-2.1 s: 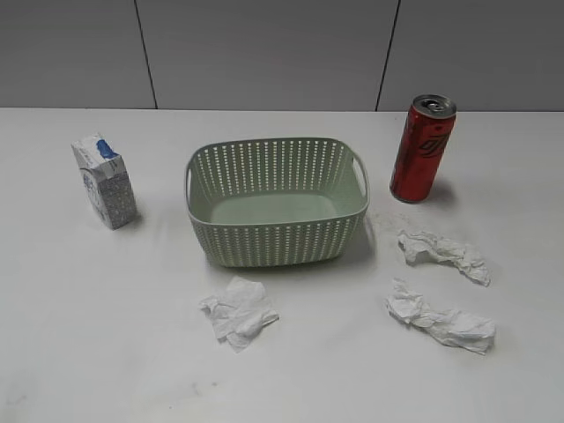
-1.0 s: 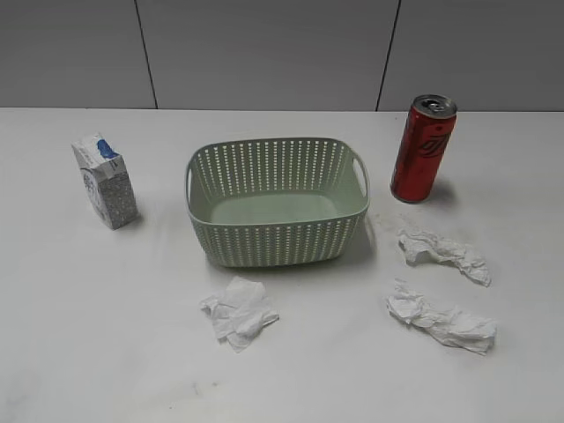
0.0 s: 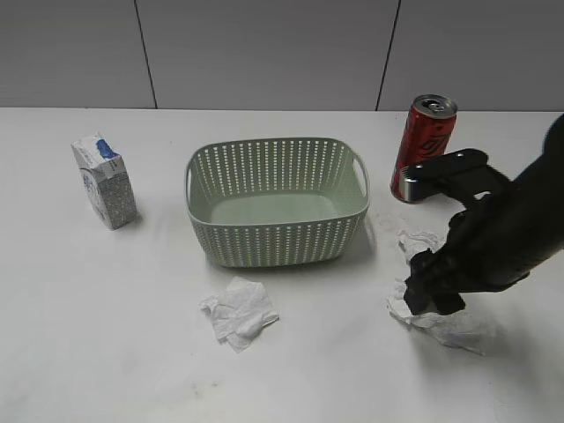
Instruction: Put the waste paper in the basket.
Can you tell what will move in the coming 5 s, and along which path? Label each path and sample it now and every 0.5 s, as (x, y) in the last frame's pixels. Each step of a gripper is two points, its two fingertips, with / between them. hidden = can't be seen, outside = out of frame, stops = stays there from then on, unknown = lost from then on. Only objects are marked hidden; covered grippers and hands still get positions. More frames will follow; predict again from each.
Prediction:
crumpled white tissue: (441, 321) (443, 323) (397, 149) (325, 100) (281, 173) (279, 198) stops
crumpled white tissue: (444, 254) (444, 254) (444, 254) (444, 254) (444, 254) (444, 254) (444, 254) (444, 254) (433, 261) (395, 207) (357, 154)
robot's right gripper: (417, 302)/(459, 283) (413, 330)/(436, 319) (387, 173)/(388, 173) (293, 90)/(294, 90) (256, 163)/(292, 144) (321, 135)/(359, 112) (465, 215)/(509, 205) (431, 229)/(471, 219) (400, 265)/(431, 250) (431, 251)/(432, 250) (408, 60)/(409, 59)

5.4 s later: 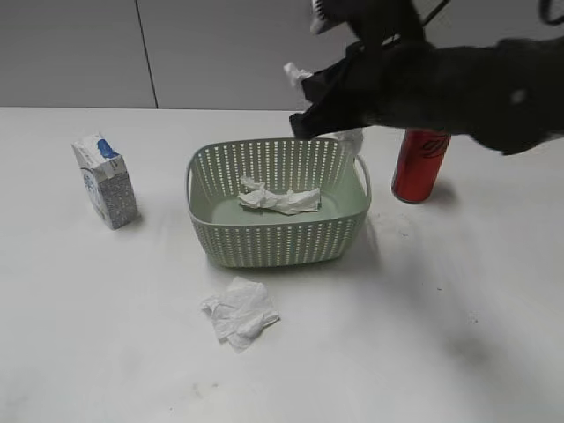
crumpled white tissue: (327, 111) (307, 152) (287, 193) (274, 219) stops
robot's left gripper: outside outside outside outside outside outside outside outside outside outside (19, 187)/(61, 220)
robot's right gripper: (312, 86)/(313, 85) (258, 178)/(286, 159) (245, 118)/(292, 100) (418, 98)/(467, 83) (553, 104)/outside outside outside outside outside stops

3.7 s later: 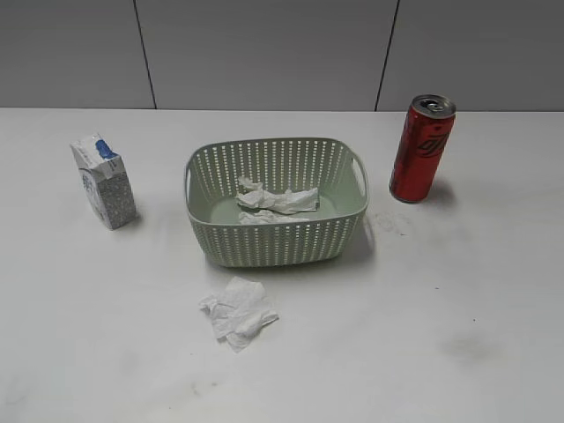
squarish white tissue: (240, 313) (240, 313) (240, 313) (240, 313) (240, 313) (240, 313) (236, 316) (245, 243) (271, 143) (257, 191) (250, 211)
robot's left gripper: outside outside outside (146, 220)/(183, 251) (217, 286)/(266, 321) (223, 311)/(268, 344) (238, 329)/(253, 339) (249, 289)/(249, 289) (293, 120)/(293, 120) (263, 165)/(292, 183) (219, 121)/(264, 145)

